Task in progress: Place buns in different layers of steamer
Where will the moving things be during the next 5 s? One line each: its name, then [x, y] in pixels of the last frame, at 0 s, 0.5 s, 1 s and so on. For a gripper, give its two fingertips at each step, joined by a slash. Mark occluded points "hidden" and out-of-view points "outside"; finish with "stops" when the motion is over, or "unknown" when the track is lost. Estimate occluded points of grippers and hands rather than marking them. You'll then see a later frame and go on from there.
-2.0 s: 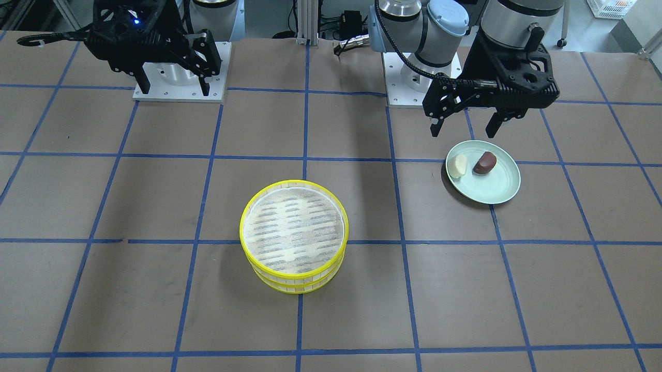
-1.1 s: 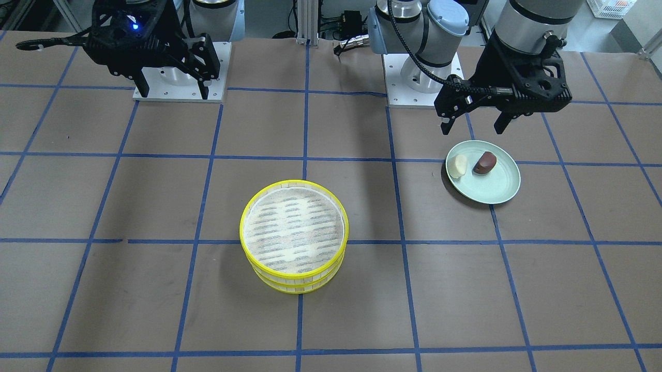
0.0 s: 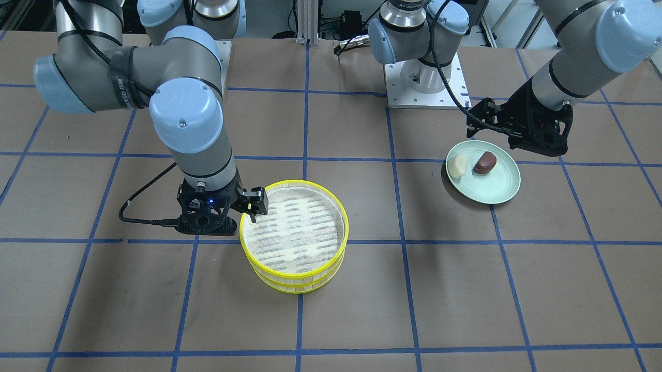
yellow-rimmed steamer layer: [294, 235] [294, 235] [292, 226] [282, 196] [261, 156] [240, 116] [227, 92] stops
white bun: [458, 164] [458, 164] [458, 164] [458, 164] [458, 164] [458, 164] [461, 165] [469, 168] [477, 171] [437, 186] [391, 202]
robot's left gripper: [507, 145]/[468, 135] [491, 152]/[459, 140] [482, 166]/[454, 154] [480, 172]/[455, 160] [474, 171]/[451, 160] [468, 168]/[447, 157] [467, 166]/[449, 158] [466, 166]/[463, 164] [480, 167]/[477, 166] [463, 176]/[461, 176] [405, 200]/[403, 200]
robot's right gripper: [253, 215]/[210, 214] [257, 224]/[221, 223] [244, 219]/[234, 218] [224, 183]/[220, 183] [179, 105]/[174, 105] [163, 87]/[158, 87] stops

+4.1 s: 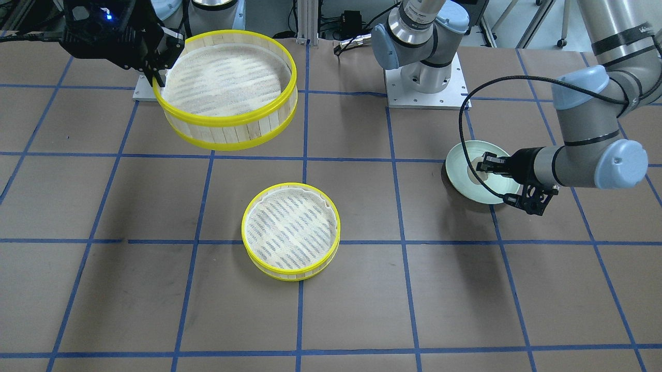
yellow-rimmed steamer layer: [225, 90] [225, 90] [225, 90] [224, 90] [224, 90] [223, 90] [223, 92] [228, 105] [252, 151] [277, 197] [290, 221]
white bun: [478, 172] [432, 187] [386, 203] [347, 217] [337, 223] [326, 229] [317, 235] [317, 235] hidden hidden hidden
robot's left gripper: [480, 167]/[477, 166] [459, 178]/[457, 178] [398, 202]/[396, 202] [342, 213]/[340, 212] [319, 217]/[317, 216] [321, 218]/[308, 215] [360, 226]/[326, 220] [434, 212]/[397, 210] [502, 181]/[467, 176] [514, 163]/[482, 156] [509, 165]/[482, 157]
robot's right gripper: [161, 83]/[156, 83] [161, 83]/[156, 84] [161, 84]/[156, 84] [160, 84]/[155, 84] [159, 83]/[154, 83] [159, 83]/[154, 83] [159, 83]/[154, 83] [164, 93]/[160, 93] [200, 151]/[196, 151] [236, 197]/[232, 196] [239, 205]/[235, 205]

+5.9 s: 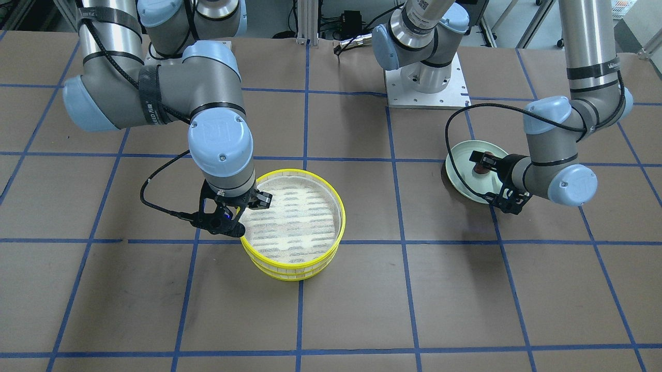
brown bun: [485, 162] [485, 162] [485, 162] [485, 163] [484, 165] [484, 167] [476, 170] [424, 181] [372, 192] [321, 203] [313, 219]
robot's left gripper: [497, 167]/[472, 157] [497, 168]/[473, 158] [494, 167]/[474, 159] [494, 172]/[476, 165] [481, 177]/[478, 176] [494, 180]/[491, 179] [481, 179]/[478, 179] [450, 186]/[447, 186] [383, 199]/[381, 199] [327, 214]/[325, 214] [301, 219]/[296, 219]
robot's right gripper: [243, 205]/[239, 204] [242, 204]/[239, 203] [248, 203]/[232, 200] [254, 185]/[209, 177] [220, 119]/[166, 113] [201, 93]/[145, 91] [198, 81]/[141, 81] stops

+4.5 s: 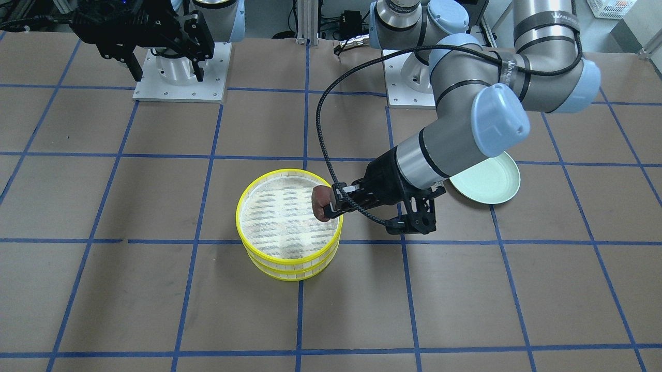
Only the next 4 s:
brown bun: [322, 203] [313, 219] [305, 235] [300, 243] stops
robot's left gripper: [330, 213]/[327, 213] [301, 219]/[297, 219] [332, 221]/[298, 222] [344, 223]/[306, 224] [407, 218]/[366, 221] [485, 186]/[438, 187] [501, 154]/[452, 153] [498, 144]/[449, 142] [500, 145]/[452, 144]

